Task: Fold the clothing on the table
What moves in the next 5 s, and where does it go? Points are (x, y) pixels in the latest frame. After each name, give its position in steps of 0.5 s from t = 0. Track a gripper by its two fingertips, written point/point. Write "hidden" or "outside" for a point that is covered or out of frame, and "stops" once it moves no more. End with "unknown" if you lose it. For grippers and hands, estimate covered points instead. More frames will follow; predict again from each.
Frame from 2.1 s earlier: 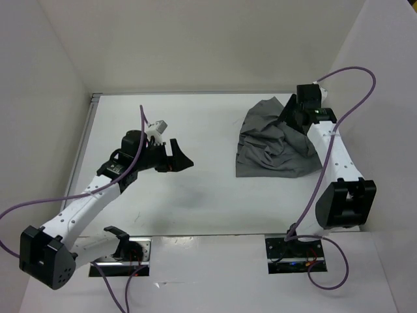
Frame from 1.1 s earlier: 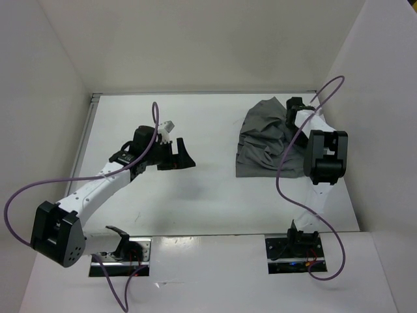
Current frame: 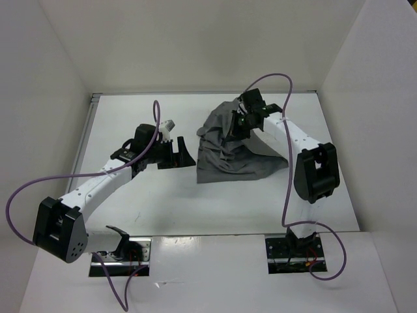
grey pleated skirt: (233, 148) (213, 149) (213, 149) (213, 149) (215, 133) (230, 106) (225, 112) (198, 107) (213, 117) (210, 124) (210, 124)
robot's left gripper: (179, 164)/(195, 163) (179, 164)/(195, 162) (180, 164)/(195, 162) (179, 164)/(194, 163) (174, 163)/(190, 160) (163, 149)/(180, 147) (162, 154)/(178, 151) (158, 158)/(174, 153) (157, 160)/(173, 156) (166, 164)/(180, 157) (166, 144)/(172, 128)
robot's right gripper: (226, 140)/(226, 140) (222, 133)/(224, 133) (220, 137)/(233, 133) (229, 151)/(231, 150) (225, 107)/(225, 107) (263, 67)/(263, 67) (189, 124)/(189, 124) (230, 56)/(230, 56) (236, 130)/(241, 131) (254, 157)/(264, 159) (237, 151)/(246, 154)

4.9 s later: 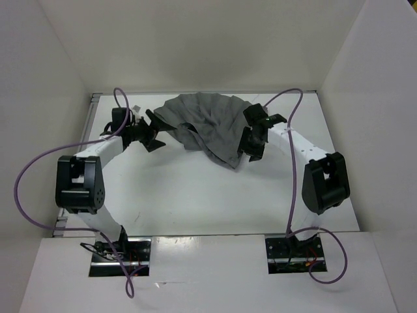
grey pleated skirt: (210, 124) (210, 124) (214, 127) (231, 143) (231, 143) (231, 143) (231, 143) (229, 142) (222, 141) (215, 144) (212, 146)
robot's left gripper: (166, 143)/(174, 129) (166, 145)/(171, 129) (162, 144)/(168, 128) (164, 150)/(171, 136) (184, 158)/(189, 153) (184, 175)/(193, 167) (193, 183)/(200, 176) (202, 182)/(203, 180) (175, 162)/(175, 162) (173, 172)/(173, 172) (172, 173)/(172, 173)
robot's right gripper: (240, 157)/(249, 160) (234, 151)/(243, 155) (236, 149)/(236, 149) (267, 166)/(272, 170) (246, 148)/(246, 148) (240, 146)/(241, 146) (247, 145)/(248, 146) (254, 147)/(256, 147) (252, 160)/(257, 162) (235, 176)/(242, 178) (231, 185)/(238, 188)

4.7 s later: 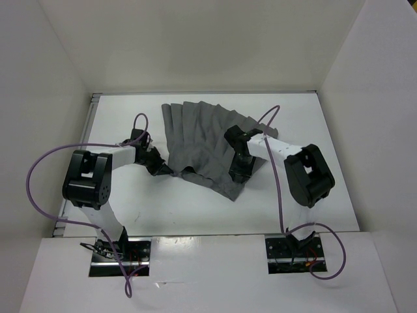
grey pleated skirt: (212, 145) (212, 146) (212, 147) (212, 148) (212, 151) (212, 153) (212, 153) (212, 153) (212, 153) (212, 157) (211, 122)
robot's left gripper: (172, 172)/(172, 172) (172, 173)/(172, 173) (171, 173)/(171, 173) (168, 175)/(168, 175) (163, 180)/(170, 174) (162, 174)/(171, 167) (156, 174)/(165, 169) (168, 173)/(168, 173) (168, 174)/(168, 174) (168, 177)/(168, 177) (173, 146)/(173, 146)
robot's right gripper: (235, 179)/(242, 182) (232, 193)/(240, 195) (239, 190)/(239, 190) (256, 190)/(256, 190) (253, 192)/(263, 195) (242, 192)/(253, 197) (238, 190)/(249, 195) (241, 196)/(252, 202) (239, 194)/(251, 200) (247, 198)/(247, 198) (251, 146)/(251, 146)

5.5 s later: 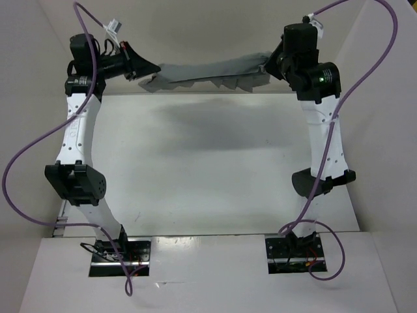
grey pleated skirt: (211, 74) (208, 149) (202, 167) (200, 169) (199, 171) (199, 173) (194, 164) stops
robot's left gripper: (159, 68)/(159, 68) (165, 159)/(165, 159) (158, 187)/(158, 187) (155, 151)/(155, 151) (156, 145)/(156, 145) (154, 187)/(154, 187) (149, 164)/(149, 164) (146, 150)/(152, 141) (141, 147)/(148, 139) (145, 172)/(156, 166) (136, 182)/(151, 175)
robot's right gripper: (269, 63)/(269, 63) (249, 195)/(249, 195) (251, 195)/(251, 195) (248, 156)/(248, 156) (248, 150)/(248, 150) (251, 191)/(251, 191) (239, 154)/(239, 154) (235, 135)/(243, 138) (249, 124)/(263, 131) (244, 157)/(262, 167) (224, 157)/(232, 160)

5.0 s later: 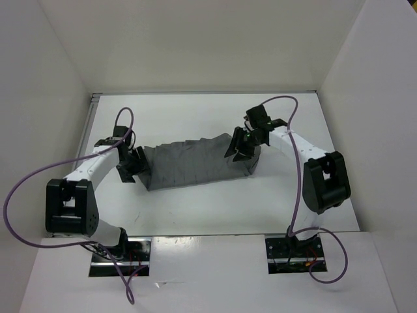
grey pleated skirt: (194, 162) (194, 162) (197, 161) (200, 159) (201, 157) (208, 157) (217, 156) (222, 150) (230, 144) stops
robot's left gripper: (136, 181)/(150, 174) (143, 189)/(159, 180) (156, 184)/(156, 184) (156, 171)/(156, 171) (156, 171)/(156, 171) (178, 142)/(178, 142) (213, 157)/(213, 157) (211, 155)/(211, 155) (209, 156)/(209, 156) (221, 149)/(221, 149) (235, 155)/(235, 155)
robot's right gripper: (226, 156)/(233, 159) (222, 156)/(230, 159) (224, 155)/(233, 157) (211, 175)/(216, 175) (197, 171)/(200, 171) (193, 176)/(196, 176) (185, 169)/(189, 170) (208, 145)/(214, 148) (232, 145)/(239, 148) (261, 149)/(269, 153) (244, 154)/(250, 158)

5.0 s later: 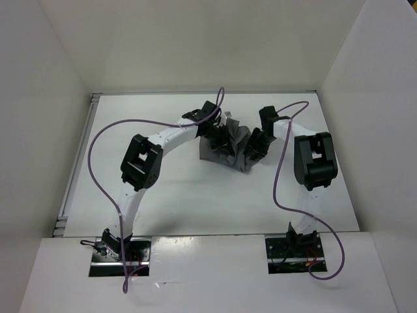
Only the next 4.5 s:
robot's left gripper: (234, 155)/(234, 155) (240, 153)/(247, 150) (215, 122)/(221, 120) (186, 151)/(192, 148) (183, 153)/(189, 150) (183, 155)/(190, 152) (185, 154)/(191, 151) (185, 154)/(191, 151) (185, 155)/(191, 151) (187, 146)/(194, 143)
robot's right gripper: (244, 154)/(251, 159) (245, 152)/(252, 156) (250, 124)/(260, 130) (214, 126)/(225, 126) (224, 129)/(224, 129) (232, 130)/(235, 130) (245, 135)/(258, 136) (245, 133)/(250, 134) (263, 149)/(263, 149) (259, 140)/(265, 144)

